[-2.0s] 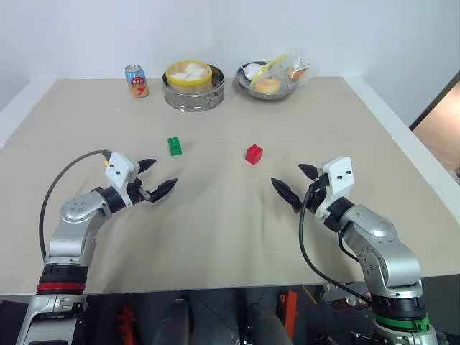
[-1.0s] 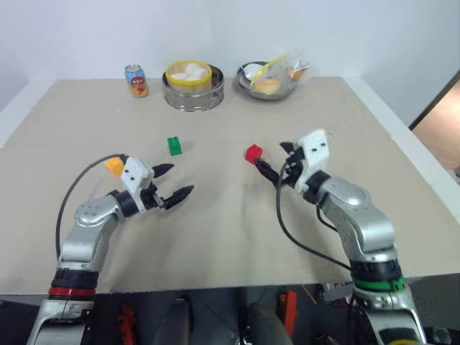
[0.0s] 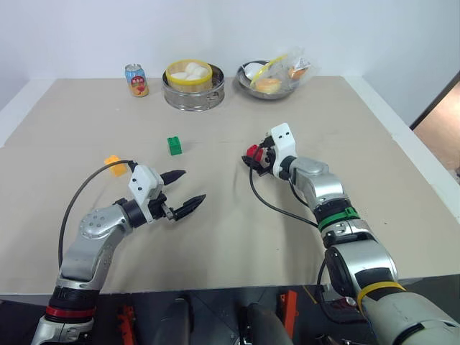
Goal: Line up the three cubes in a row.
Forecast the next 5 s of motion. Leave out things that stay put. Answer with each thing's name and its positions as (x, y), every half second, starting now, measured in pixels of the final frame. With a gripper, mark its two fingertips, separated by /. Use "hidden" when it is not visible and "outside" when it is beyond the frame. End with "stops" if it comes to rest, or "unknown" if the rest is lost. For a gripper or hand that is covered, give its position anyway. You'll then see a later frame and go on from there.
red cube: (254, 154) (254, 153) (246, 169) (235, 200) (235, 207) (237, 208) stops
left gripper: (186, 171)/(206, 194) (187, 171)/(207, 195) (187, 174)/(205, 199) (189, 181)/(204, 210) (191, 188)/(204, 218) (191, 189)/(204, 219) (191, 189)/(204, 220) (186, 181)/(201, 209) (169, 161)/(191, 179) (153, 148)/(182, 156) (153, 148)/(185, 151)
right gripper: (262, 144)/(241, 157) (259, 146)/(247, 154) (249, 161)/(239, 172) (234, 189)/(230, 206) (233, 196)/(230, 215) (234, 197)/(232, 220) (235, 197)/(234, 224) (234, 188)/(231, 217) (227, 166)/(218, 196) (223, 157)/(210, 186) (227, 156)/(214, 184)

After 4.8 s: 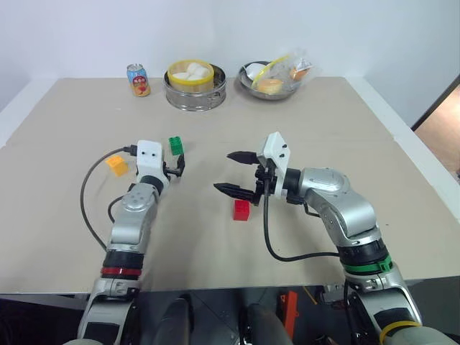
green cube: (175, 146) (175, 146) (175, 145) (175, 144) (174, 146) (175, 167) (185, 201) (196, 206) (197, 207) stops
left gripper: (153, 149)/(183, 153) (154, 147)/(188, 147) (160, 145)/(187, 144) (166, 142)/(182, 142) (164, 144)/(180, 147) (167, 163)/(179, 171) (181, 191)/(187, 206) (195, 194)/(198, 211) (197, 193)/(198, 215) (199, 191)/(199, 219) (181, 183)/(185, 210)
right gripper: (226, 156)/(213, 185) (229, 155)/(215, 184) (231, 154)/(217, 182) (232, 152)/(218, 181) (245, 147)/(228, 170) (250, 151)/(233, 174) (245, 165)/(232, 194) (242, 174)/(233, 205) (240, 175)/(232, 208) (238, 177)/(231, 210) (236, 178)/(229, 211)

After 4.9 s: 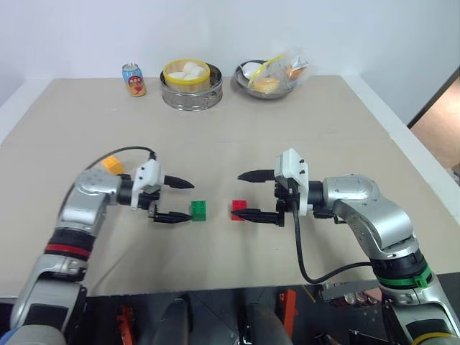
yellow cube: (115, 165) (115, 165) (115, 165) (115, 165) (115, 165) hidden (136, 157) (154, 186) (163, 204) (160, 207) (157, 209)
left gripper: (195, 187)/(193, 218) (128, 169)/(149, 179) (78, 156)/(116, 149) (91, 163)/(124, 152) (101, 164)/(128, 153) (109, 160)/(127, 154) (127, 156)/(144, 158) (149, 179)/(159, 190) (161, 194)/(166, 210) (158, 197)/(163, 213) (157, 199)/(161, 217)

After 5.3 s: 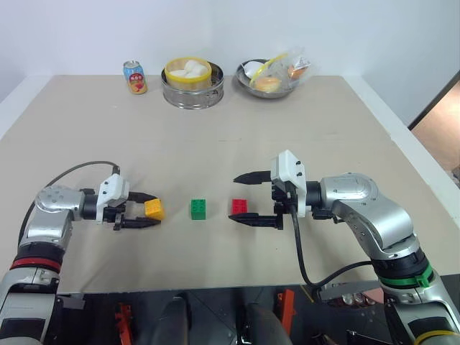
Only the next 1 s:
left gripper: (159, 199)/(161, 221) (152, 192)/(152, 222) (147, 144)/(167, 165)
right gripper: (233, 180)/(228, 216) (233, 180)/(228, 216) (256, 154)/(241, 183)

